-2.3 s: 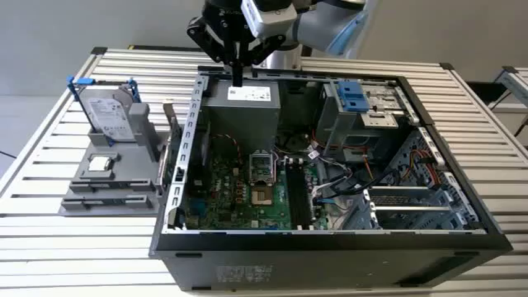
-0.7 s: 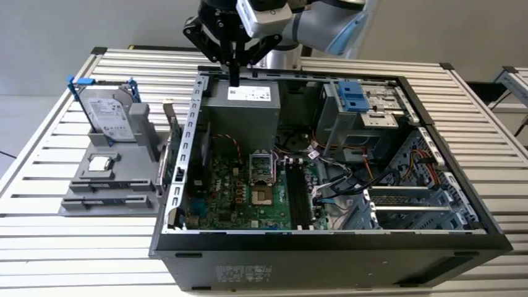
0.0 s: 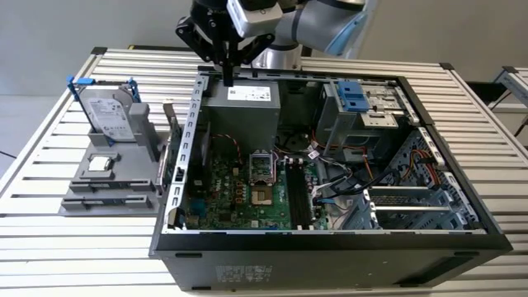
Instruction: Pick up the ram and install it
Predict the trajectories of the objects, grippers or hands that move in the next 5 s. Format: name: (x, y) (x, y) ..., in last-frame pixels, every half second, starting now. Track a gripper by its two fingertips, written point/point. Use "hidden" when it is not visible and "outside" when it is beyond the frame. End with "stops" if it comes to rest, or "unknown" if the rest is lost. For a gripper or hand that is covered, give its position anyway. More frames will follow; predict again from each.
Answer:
gripper: (230, 83)/(230, 83) (226, 83)/(226, 83) (222, 83)/(222, 83) (217, 83)/(217, 83) (212, 82)/(212, 82) (206, 82)/(206, 82) (202, 82)/(202, 82) (197, 82)/(197, 82) (191, 82)/(191, 82) (185, 82)/(185, 82) (180, 81)/(180, 81)

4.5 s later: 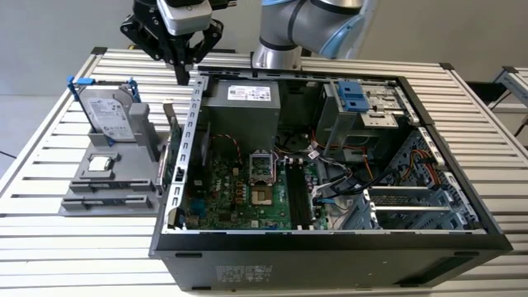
gripper: (185, 82)/(185, 82) (180, 81)/(180, 81) (175, 81)/(175, 81) (171, 81)/(171, 81) (165, 81)/(165, 81) (160, 81)/(160, 81) (155, 81)/(155, 81) (150, 81)/(150, 81) (145, 80)/(145, 80) (140, 80)/(140, 80) (135, 80)/(135, 80)

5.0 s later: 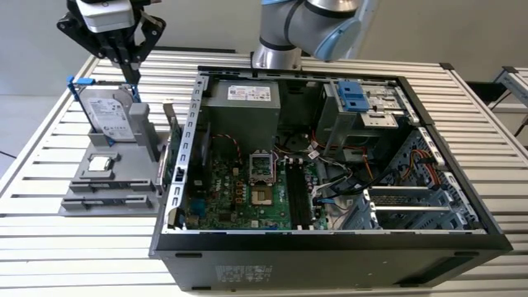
gripper: (135, 80)/(135, 80) (130, 80)/(130, 80) (125, 80)/(125, 80) (120, 80)/(120, 80) (115, 80)/(115, 80) (109, 79)/(109, 79) (104, 79)/(104, 79) (98, 79)/(98, 79) (93, 79)/(93, 79) (89, 79)/(89, 79) (86, 79)/(86, 79)

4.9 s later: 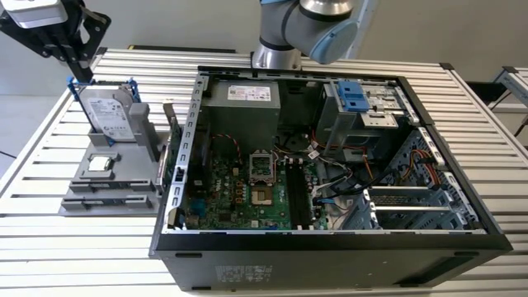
gripper: (86, 79)/(86, 79) (83, 78)/(83, 78) (80, 78)/(80, 78) (80, 78)/(80, 78) (80, 79)/(80, 79) (79, 80)/(79, 80) (78, 81)/(78, 81) (77, 83)/(77, 83) (76, 85)/(76, 85) (75, 87)/(75, 87) (74, 89)/(74, 89)

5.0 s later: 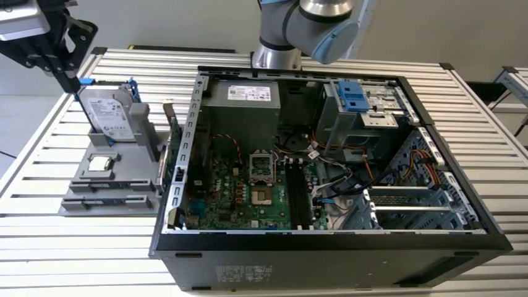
gripper: (74, 89)/(74, 89) (73, 91)/(73, 91) (72, 93)/(72, 93) (70, 95)/(70, 95) (69, 98)/(69, 98) (67, 100)/(67, 100) (65, 103)/(65, 103) (63, 106)/(63, 106) (61, 110)/(61, 110) (59, 114)/(59, 114) (57, 117)/(57, 117)

